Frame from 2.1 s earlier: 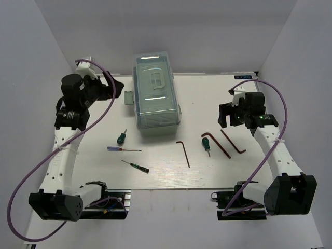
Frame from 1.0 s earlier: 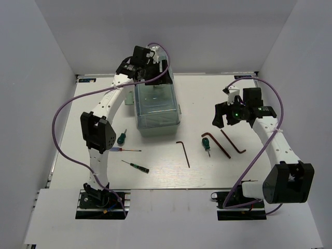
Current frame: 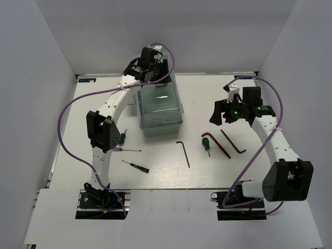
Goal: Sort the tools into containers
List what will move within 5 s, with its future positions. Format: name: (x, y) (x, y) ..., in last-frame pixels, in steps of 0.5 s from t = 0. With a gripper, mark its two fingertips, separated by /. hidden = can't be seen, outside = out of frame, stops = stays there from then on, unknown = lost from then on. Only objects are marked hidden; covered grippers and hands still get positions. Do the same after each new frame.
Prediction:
robot's left gripper: (164, 82)/(172, 81) (170, 81)/(176, 80) (170, 80)/(176, 79) (170, 80)/(175, 78) (170, 81)/(174, 78) (170, 80)/(173, 76) (158, 62)/(165, 57) (159, 75)/(167, 71) (158, 78)/(168, 74) (161, 80)/(171, 77) (161, 81)/(172, 79)
robot's right gripper: (210, 120)/(223, 116) (206, 114)/(216, 110) (194, 102)/(202, 100) (188, 103)/(195, 100) (187, 104)/(194, 101) (184, 106)/(190, 103) (184, 106)/(191, 103) (179, 108)/(185, 104) (176, 109)/(183, 105) (176, 111)/(182, 106) (175, 112)/(181, 108)

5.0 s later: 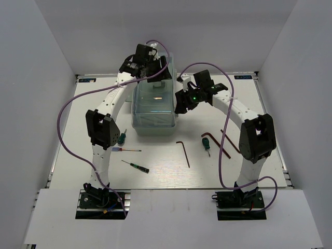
robot's left gripper: (161, 81)/(171, 79) (166, 80)/(173, 78) stops
robot's right gripper: (175, 112)/(182, 108) (175, 114)/(181, 110) (174, 115)/(180, 111) (178, 111)/(185, 106) (187, 83)/(194, 81) (174, 77)/(179, 78) (169, 74)/(174, 76) (169, 71)/(174, 73) (170, 72)/(175, 74) (170, 73)/(175, 74) (167, 75)/(173, 76)

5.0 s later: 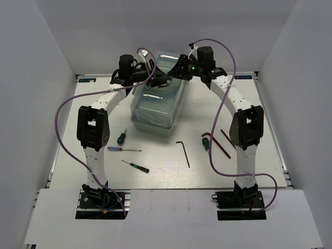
green toolbox with clear lid: (159, 94) (159, 94) (159, 94) (162, 95) (177, 98) (186, 102) (192, 106) (192, 106) (192, 103) (181, 95) (177, 93)
thin brown hex key: (184, 153) (184, 153) (184, 153) (185, 154) (187, 158) (190, 162) (192, 165) stops
thick brown hex key: (216, 144) (216, 144) (216, 144) (216, 144) (216, 144) (220, 143) (224, 143) stops
stubby green screwdriver: (206, 146) (206, 146) (206, 146) (206, 146) (206, 146) (212, 147) (218, 149) stops
robot's left gripper: (168, 82)/(171, 79) (167, 83)/(170, 79) (167, 82)/(171, 77) (129, 76)/(139, 69) (128, 105)/(138, 97) (137, 105)/(144, 98) (150, 116)/(155, 110) (161, 114)/(164, 111) (163, 110)/(163, 109) (140, 103)/(141, 102) (130, 99)/(130, 98)
robot's right gripper: (167, 75)/(173, 76) (168, 76)/(171, 77) (164, 77)/(166, 78) (168, 74)/(170, 75) (191, 74)/(193, 75) (204, 80)/(205, 80) (199, 82)/(200, 82) (199, 82)/(200, 82) (201, 79)/(202, 80) (211, 73)/(212, 73) (211, 81)/(212, 81)

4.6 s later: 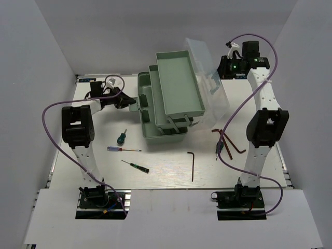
green toolbox with clear lid: (181, 93) (176, 92) (172, 92) stops
medium brown hex key: (232, 143) (232, 143) (232, 143) (232, 143) (232, 143) (232, 143) (233, 141) (235, 134) (239, 120) (193, 99) (141, 99)
robot's left gripper: (134, 102)/(135, 101) (128, 97)/(129, 96) (123, 94)/(124, 93) (124, 96)/(125, 94) (117, 92)/(121, 82) (125, 113)/(131, 104) (110, 110)/(119, 103) (122, 123)/(134, 119) (141, 135)/(154, 136) (146, 144)/(160, 147) (141, 150)/(155, 150)
robot's right gripper: (213, 78)/(214, 78) (209, 81)/(211, 81) (213, 84)/(222, 83) (229, 105)/(235, 103) (229, 143)/(235, 140) (231, 143)/(238, 139) (232, 144)/(236, 141) (238, 142)/(238, 142) (240, 123)/(240, 123) (185, 102)/(185, 102) (141, 102)/(141, 102)

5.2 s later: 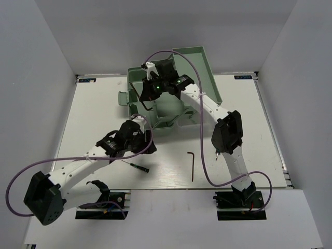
thin brown hex key: (192, 165) (192, 165) (192, 165) (192, 165) (192, 165) (187, 165) (165, 134) (149, 111) (141, 101) (151, 111) (153, 113)
medium brown hex key: (141, 98) (145, 114) stops
thick brown hex key: (226, 144) (226, 144) (226, 144) (226, 144) (226, 144) (226, 144) (226, 144) (227, 143) (228, 142) (228, 142) (241, 141)
robot's left gripper: (146, 148)/(156, 149) (170, 145)/(180, 148) (188, 162)/(199, 168) (190, 166)/(196, 168) (191, 167)/(191, 167) (187, 166)/(188, 166) (166, 130)/(167, 130) (141, 111)/(142, 111) (140, 102)/(141, 102) (134, 102)/(151, 101) (126, 119)/(143, 119)
robot's right gripper: (141, 99)/(141, 99) (151, 91)/(157, 87) (231, 106)/(231, 106) (238, 128)/(240, 128) (233, 137)/(240, 138) (227, 146)/(234, 146) (225, 143)/(231, 141) (228, 140)/(229, 140) (228, 140)/(229, 140) (228, 141)/(229, 140) (241, 138)/(242, 138)

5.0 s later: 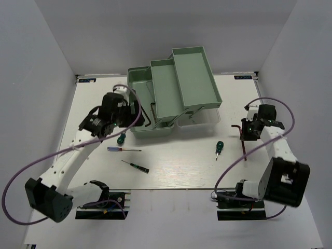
thick brown hex key: (242, 141) (210, 96) (150, 95) (147, 110) (149, 113) stops
blue-handled screwdriver: (122, 149) (122, 149) (122, 149) (122, 149) (122, 149) (122, 150) (120, 151) (121, 127) (144, 85) (168, 87) (171, 94)
robot's left gripper: (126, 119)/(143, 119) (129, 135)/(145, 135) (122, 154)/(137, 147) (119, 158)/(132, 148) (111, 151)/(119, 141) (110, 153)/(115, 145) (112, 147)/(113, 145) (109, 120)/(111, 118) (141, 73)/(143, 71) (170, 77)/(172, 76) (164, 81)/(173, 77)
robot's right gripper: (241, 138)/(242, 138) (215, 86)/(215, 85) (141, 88)/(141, 88) (137, 99)/(145, 96) (160, 89)/(167, 86) (179, 93)/(185, 92) (186, 90)/(192, 89) (208, 102)/(208, 102) (214, 143)/(218, 140) (214, 152)/(221, 149) (212, 149)/(219, 145)

